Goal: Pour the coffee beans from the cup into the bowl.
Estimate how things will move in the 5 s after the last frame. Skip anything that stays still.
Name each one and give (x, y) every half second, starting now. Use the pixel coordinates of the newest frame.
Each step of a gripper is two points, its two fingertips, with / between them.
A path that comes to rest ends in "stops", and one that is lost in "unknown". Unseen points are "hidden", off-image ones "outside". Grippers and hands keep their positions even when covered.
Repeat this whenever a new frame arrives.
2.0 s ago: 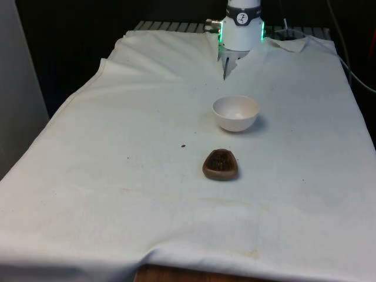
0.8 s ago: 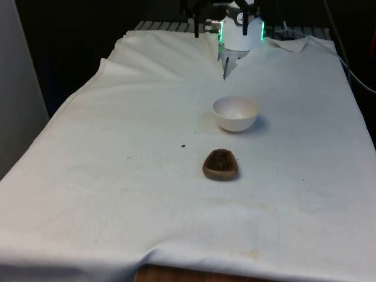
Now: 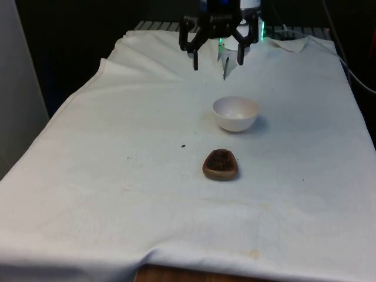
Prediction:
black robot gripper: (196, 69)/(240, 65) (193, 78)/(237, 72) (189, 87)/(231, 82) (189, 102)/(228, 96) (188, 118)/(226, 109) (187, 133)/(223, 123) (189, 145)/(222, 131) (191, 155)/(220, 139) (192, 167)/(218, 148) (195, 174)/(216, 153) (197, 181)/(214, 157)

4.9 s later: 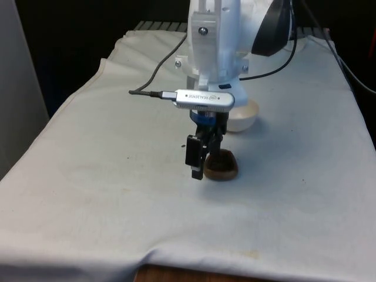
black robot gripper: (197, 179)/(214, 155) (197, 190)/(213, 163) (200, 192)/(214, 164) (217, 190)/(226, 163) (216, 191)/(224, 164) (215, 192)/(222, 164) (215, 193)/(222, 165) (216, 194)/(222, 166) (217, 194)/(222, 167) (219, 187)/(220, 177) (220, 183)/(220, 176)

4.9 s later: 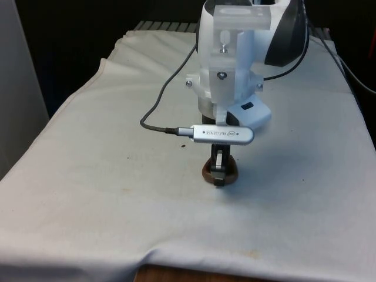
brown wooden cup: (220, 169) (223, 161) (227, 139) (234, 125) (238, 119) (239, 109) (239, 106) (239, 103) (238, 99) (233, 93) (228, 86)
dark coffee beans: hidden hidden hidden hidden (239, 116) (241, 106) (241, 103) (241, 100) (240, 96) (236, 92) hidden
black robot gripper: (219, 185)/(220, 178) (222, 177)/(222, 170) (227, 155)/(227, 147) (233, 140)/(233, 133) (236, 134)/(237, 127) (236, 123)/(237, 117) (235, 120)/(237, 114) (234, 116)/(237, 110) (232, 112)/(235, 106) (227, 106)/(230, 100) (221, 97)/(225, 92)

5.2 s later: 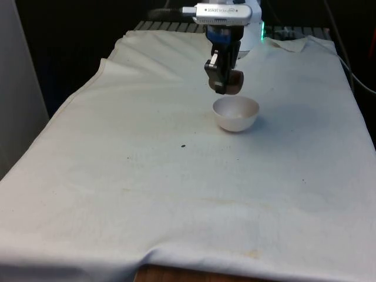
brown wooden cup: (227, 82) (224, 74) (217, 71) (207, 72) (209, 73) (212, 75) (215, 77) (218, 80) (219, 83) (221, 83) (222, 80)
black robot gripper: (220, 93)/(223, 88) (218, 85)/(221, 80) (209, 82)/(213, 77) (198, 82)/(203, 77) (198, 83)/(203, 78) (199, 84)/(205, 80) (199, 85)/(206, 81) (200, 87)/(207, 83) (201, 90)/(208, 86) (201, 89)/(208, 85) (202, 85)/(209, 82)

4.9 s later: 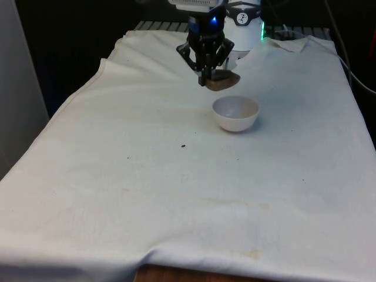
brown wooden cup: (222, 80) (223, 79) (218, 77) (212, 76) (208, 76) (208, 77) (212, 79) (216, 80) (220, 80) (226, 79) (228, 80)
dark coffee beans: (222, 77) (222, 76) (217, 74) (212, 73) (209, 73) hidden hidden hidden hidden hidden hidden
black robot gripper: (202, 86)/(209, 83) (202, 84)/(209, 81) (197, 81)/(204, 79) (191, 79)/(199, 77) (188, 77)/(196, 76) (188, 76)/(195, 76) (192, 76)/(199, 77) (197, 75)/(204, 76) (202, 73)/(209, 75) (209, 70)/(215, 74) (212, 70)/(217, 74)

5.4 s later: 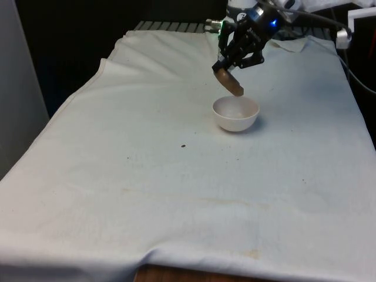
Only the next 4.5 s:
brown wooden cup: (229, 82) (227, 82) (227, 82) (228, 83) (226, 81) (224, 77) (224, 69) (226, 65) (228, 61) (231, 59)
dark coffee beans: hidden hidden hidden hidden hidden (236, 110) (236, 117) stops
black robot gripper: (214, 70)/(219, 75) (214, 70)/(218, 75) (214, 71)/(218, 75) (216, 71)/(220, 75) (215, 69)/(220, 72) (214, 63)/(219, 67) (215, 55)/(220, 59) (219, 50)/(223, 55) (223, 45)/(226, 50) (229, 42)/(231, 48)

